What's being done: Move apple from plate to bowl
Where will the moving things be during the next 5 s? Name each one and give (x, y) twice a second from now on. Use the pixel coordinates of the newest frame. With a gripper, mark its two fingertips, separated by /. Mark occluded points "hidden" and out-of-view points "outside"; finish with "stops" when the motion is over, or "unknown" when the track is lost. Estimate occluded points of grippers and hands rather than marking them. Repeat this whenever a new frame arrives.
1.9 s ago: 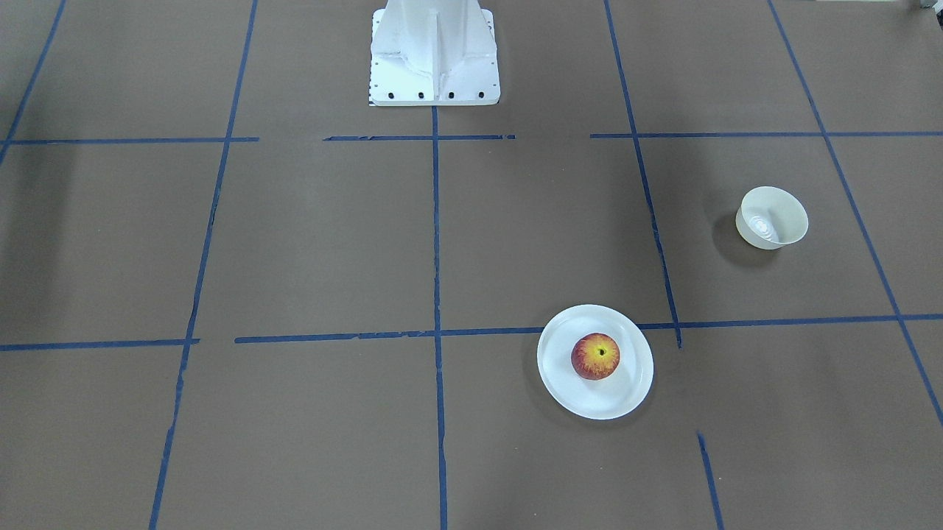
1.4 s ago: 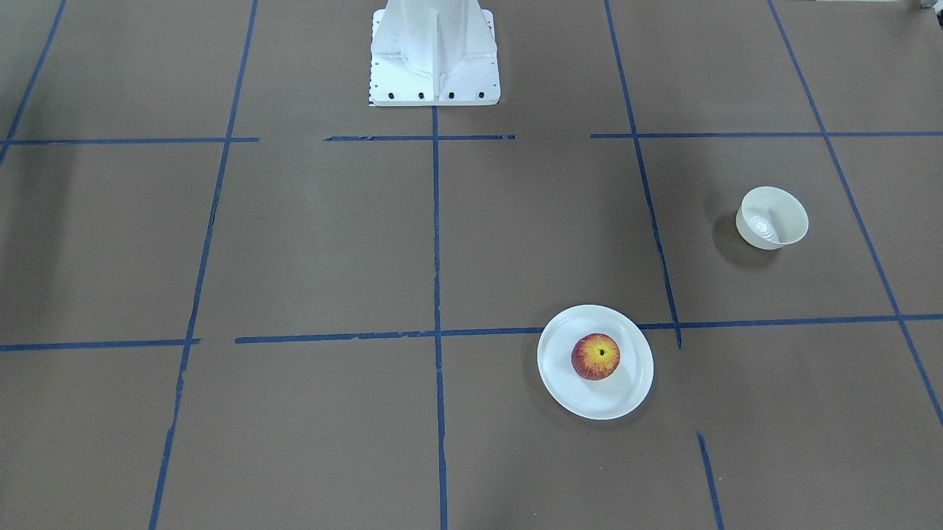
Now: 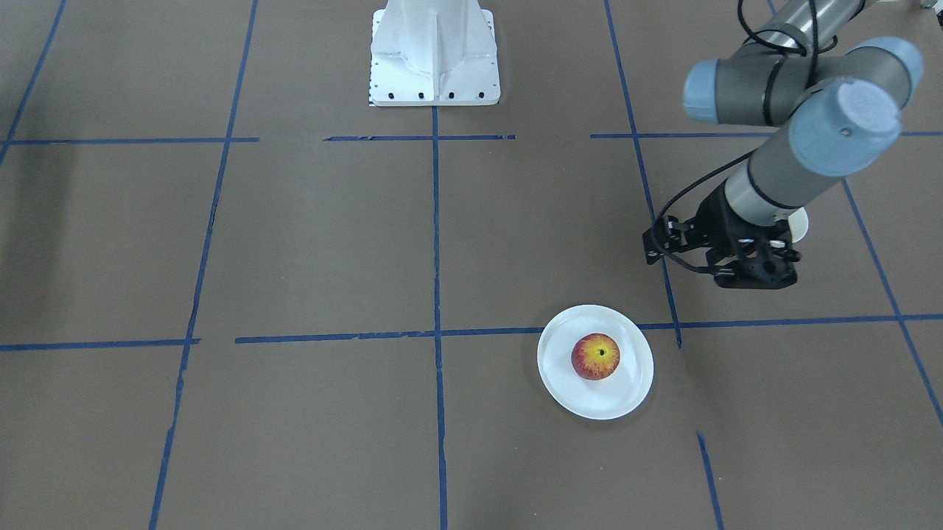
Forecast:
red-yellow apple: (595, 356) (595, 356) (595, 356) (595, 356) (595, 356) (639, 316) (686, 272) (731, 233) (767, 216) (791, 207) (788, 213)
robot's left gripper: (707, 262)/(652, 260) (649, 318)/(594, 318) (634, 354)/(579, 355) (624, 360)/(570, 360) (620, 363)/(573, 363) (621, 365)/(580, 365) (673, 312)/(631, 310) (753, 234)/(713, 230) (802, 212)/(763, 209) (800, 220)/(762, 216) (799, 226)/(762, 222)

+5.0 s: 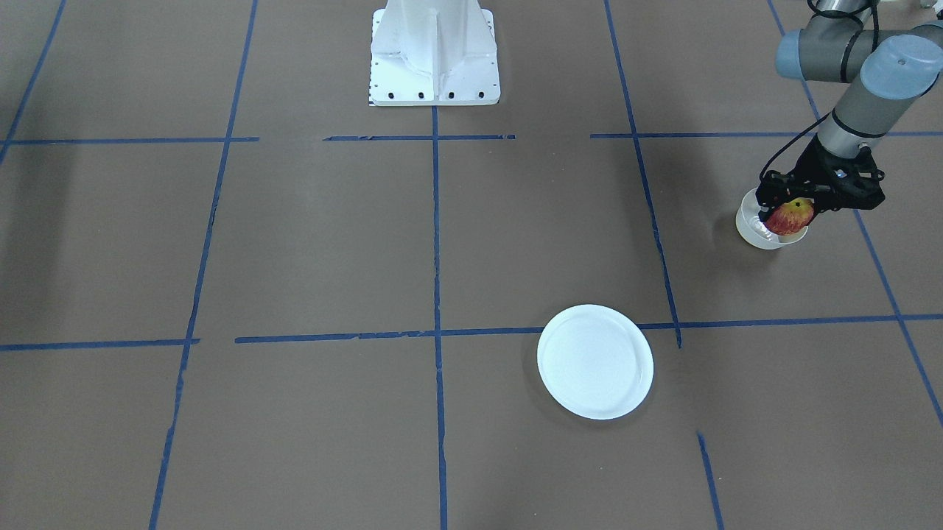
robot's left gripper: (800, 226)/(762, 222) (806, 223)/(757, 218) (820, 212)/(771, 204) outside/(894, 187) outside outside outside stops

